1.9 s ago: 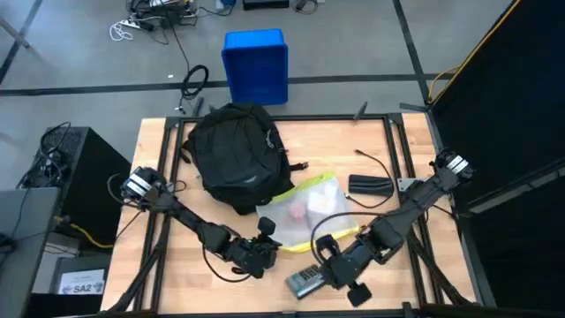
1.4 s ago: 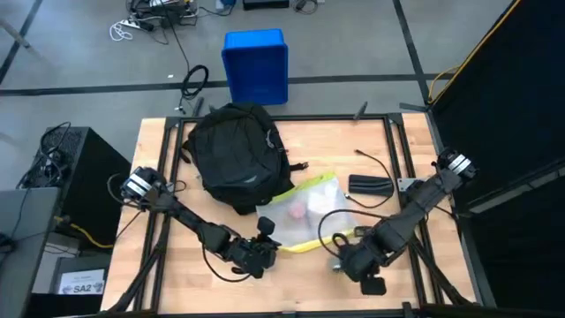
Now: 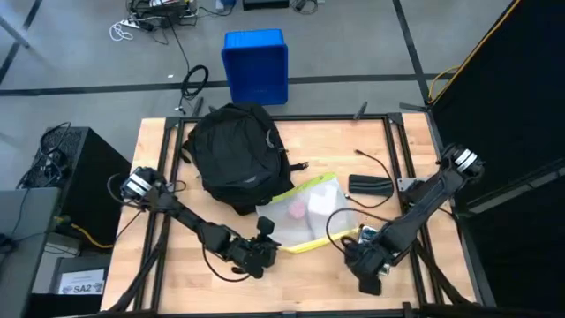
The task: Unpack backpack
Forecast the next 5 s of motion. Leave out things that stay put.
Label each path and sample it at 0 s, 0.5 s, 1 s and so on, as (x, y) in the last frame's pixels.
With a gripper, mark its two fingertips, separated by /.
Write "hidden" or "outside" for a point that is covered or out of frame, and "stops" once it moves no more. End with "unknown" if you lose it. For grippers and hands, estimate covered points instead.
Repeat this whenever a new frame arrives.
round pink object: (297, 210) (297, 210) (297, 210) (293, 213) (287, 216) stops
right gripper: (369, 257)/(358, 241) (341, 246)/(333, 232) (314, 235)/(309, 222) (304, 230)/(302, 221) (308, 229)/(307, 224) (316, 232)/(316, 228) (331, 244)/(330, 240) (338, 250)/(336, 246) (337, 251)/(333, 246) (330, 245)/(327, 240) (315, 231)/(313, 227)

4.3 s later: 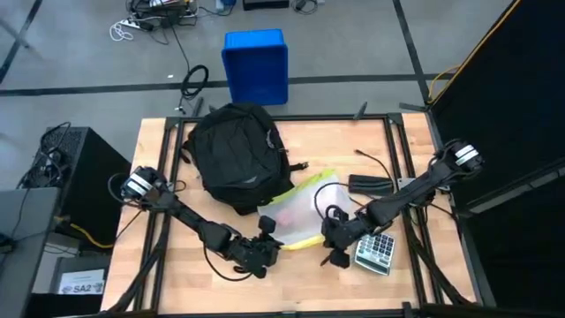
left gripper: (284, 245)/(284, 243) (285, 244)/(285, 242) (285, 244)/(286, 239) (285, 245)/(287, 232) (293, 245)/(293, 230) (295, 235)/(292, 219) (296, 228)/(292, 216) (297, 225)/(295, 219) (299, 225)/(298, 221) stops
right gripper: (336, 251)/(332, 246) (321, 237)/(319, 232) (312, 227)/(310, 223) (310, 225)/(308, 221) (309, 224)/(307, 221) (303, 220)/(301, 217) (301, 222)/(300, 219) (304, 229)/(303, 225) (309, 229)/(308, 225) (315, 224)/(314, 221) (310, 215)/(309, 209)

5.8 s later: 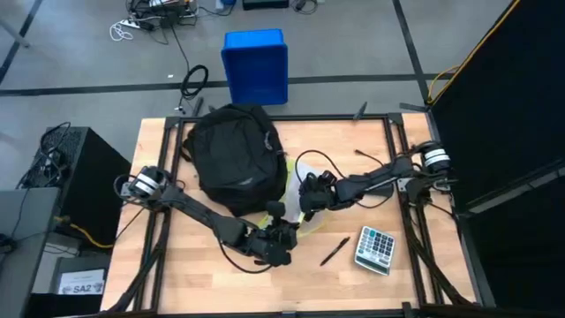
right gripper: (302, 200)/(301, 191) (310, 207)/(305, 194) (311, 210)/(307, 199) (308, 215)/(304, 204) (305, 214)/(301, 204) (309, 215)/(306, 207) (311, 226)/(309, 218) (307, 221)/(303, 213) (305, 218)/(302, 210) (307, 220)/(303, 213) (308, 220)/(306, 216)

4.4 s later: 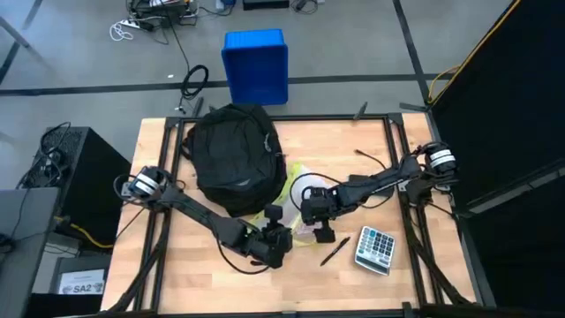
pink and white packet: (307, 224) (308, 224) (306, 223) (310, 233) (313, 243) (316, 255) (315, 261) (313, 266) stops
right gripper: (306, 220)/(303, 213) (308, 220)/(305, 216) (308, 221)/(306, 217) (314, 231)/(312, 227) (319, 241)/(318, 237) (324, 254)/(322, 250) (322, 259)/(319, 252) (319, 259)/(315, 250) (310, 236)/(307, 228) (302, 215)/(301, 210) (300, 210)/(298, 202)

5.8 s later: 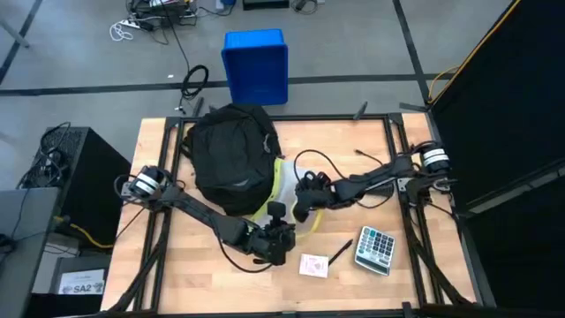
translucent pouch with yellow trim: (290, 201) (287, 199) (294, 204) (301, 208) (306, 208) stops
left gripper: (295, 227)/(294, 224) (294, 231)/(293, 228) (291, 230)/(290, 227) (288, 229)/(287, 227) (289, 228)/(288, 224) (287, 236)/(291, 227) (281, 230)/(285, 223) (279, 226)/(285, 221) (273, 223)/(277, 214) (277, 223)/(277, 220) (279, 223)/(279, 220)
right gripper: (296, 201)/(294, 190) (292, 194)/(291, 186) (308, 212)/(306, 203) (324, 225)/(321, 216) (342, 226)/(337, 216) (348, 223)/(343, 214) (348, 221)/(343, 212) (341, 223)/(335, 214) (331, 228)/(329, 215) (320, 228)/(319, 214) (309, 230)/(308, 215)

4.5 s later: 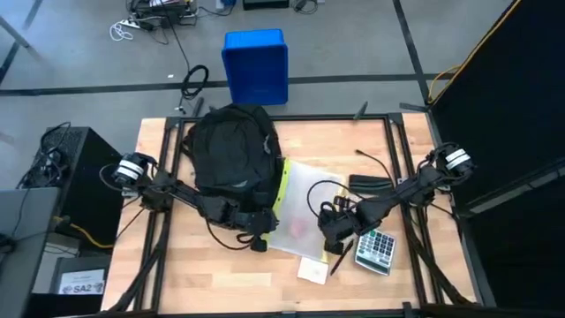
translucent pouch with yellow trim: (305, 210) (305, 212) (305, 213) (308, 215) (308, 214) (310, 214) (311, 214) (314, 211) (319, 208) stops
round pink object: (298, 228) hidden hidden hidden hidden hidden hidden (326, 251) (313, 253) (311, 253) (306, 248)
left gripper: (277, 223)/(277, 220) (279, 223)/(279, 220) (281, 224)/(281, 221) (282, 224)/(282, 222) (281, 223)/(281, 221) (281, 223)/(281, 220) (281, 221)/(281, 219) (282, 215)/(282, 212) (287, 211)/(287, 208) (291, 213)/(291, 206) (288, 213)/(288, 201)
right gripper: (320, 228)/(319, 214) (309, 230)/(308, 215) (299, 231)/(299, 215) (296, 227)/(296, 211) (301, 227)/(300, 212) (316, 233)/(314, 219) (327, 241)/(324, 227) (324, 261)/(320, 245) (305, 266)/(303, 245) (305, 267)/(301, 245) (299, 261)/(296, 239)

